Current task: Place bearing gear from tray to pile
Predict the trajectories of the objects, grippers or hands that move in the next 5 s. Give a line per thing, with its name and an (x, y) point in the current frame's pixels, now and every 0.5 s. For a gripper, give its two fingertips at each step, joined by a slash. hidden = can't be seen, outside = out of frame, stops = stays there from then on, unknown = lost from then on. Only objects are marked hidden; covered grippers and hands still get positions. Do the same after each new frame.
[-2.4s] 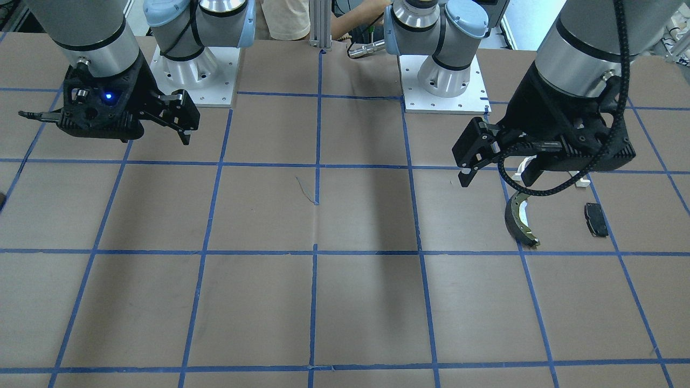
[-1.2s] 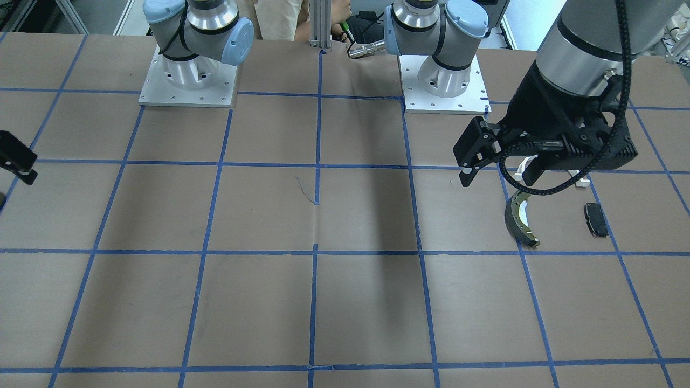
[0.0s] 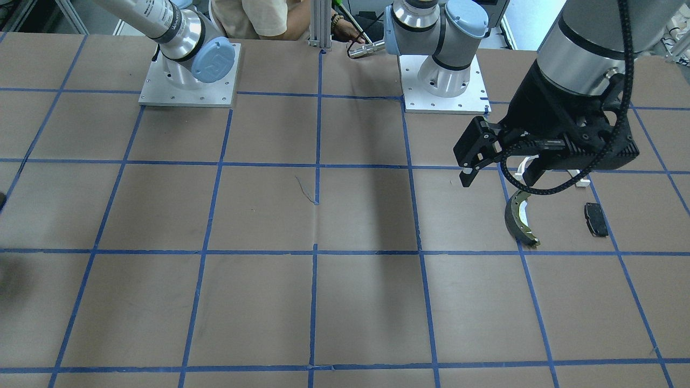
robot's left gripper: (523, 183)/(465, 183) (523, 183)/(466, 183) (523, 183)/(465, 183) (523, 183)/(465, 183) (523, 183)/(465, 183) (522, 183)/(465, 183) (522, 183)/(465, 183) (522, 183)/(465, 183) (512, 186)/(455, 186) (503, 185)/(447, 186) (496, 187)/(441, 188)
robot's right gripper: outside outside outside outside outside outside outside (17, 234)/(4, 234) (186, 221)/(174, 223) (286, 208)/(275, 208) (322, 207)/(312, 207)

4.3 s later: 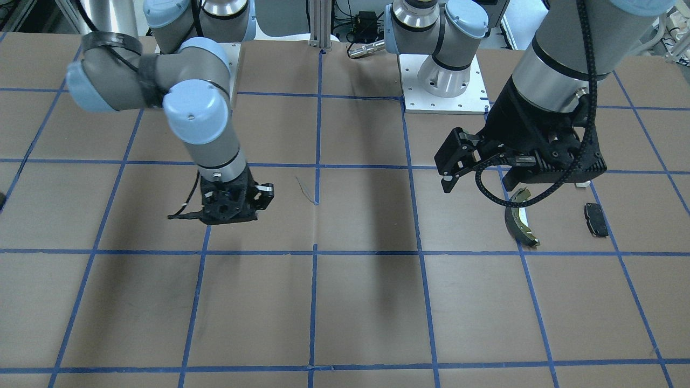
robot's left gripper: (503, 187)/(447, 188) (500, 186)/(445, 187) (489, 182)/(435, 183) (462, 178)/(410, 178) (375, 195)/(331, 197) (348, 212)/(311, 214) (339, 224)/(302, 225) (333, 231)/(303, 232) (322, 232)/(312, 232) (346, 218)/(335, 218) (445, 202)/(434, 203)
robot's right gripper: (255, 216)/(244, 217) (313, 204)/(303, 204) (325, 210)/(315, 210) (294, 217)/(258, 217) (160, 212)/(117, 211) (30, 220)/outside outside outside outside outside outside

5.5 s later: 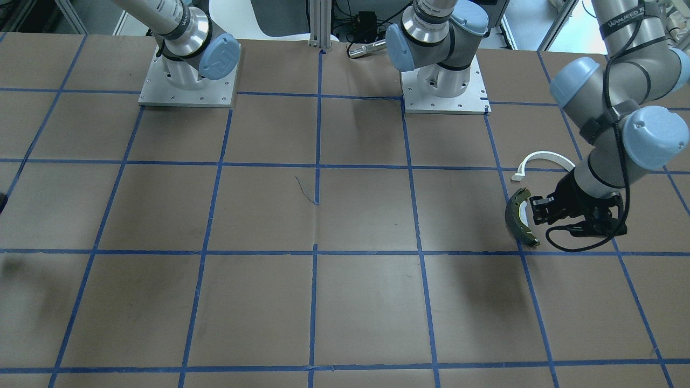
robot's left gripper: (544, 220)/(534, 221) (568, 234)/(559, 234) (576, 230)/(553, 229) (566, 223)/(528, 220) (501, 223)/(462, 225) (458, 221)/(420, 225) (405, 220)/(368, 227) (349, 223)/(313, 229) (339, 230)/(304, 235) (332, 238)/(305, 242) (324, 242)/(315, 244)
robot's right gripper: outside (109, 209)/(98, 208) (230, 221)/(219, 221) (307, 226)/(296, 226) (328, 226)/(317, 224) (324, 224)/(289, 219) (237, 222)/(194, 221) (191, 202)/(139, 201) (197, 153)/(138, 156) (197, 135)/(139, 140) (193, 136)/(134, 140)

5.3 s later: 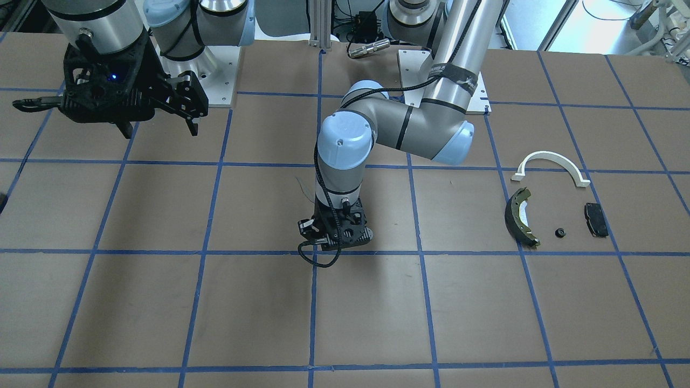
robot's left gripper: (334, 246)/(324, 248) (402, 243)/(391, 244) (505, 236)/(493, 236) (565, 222)/(554, 222) (561, 222)/(551, 221) (549, 227)/(539, 226) (554, 231)/(545, 231) (559, 236)/(550, 235) (572, 235)/(542, 233) (591, 217)/(549, 212) (575, 160)/(525, 156)

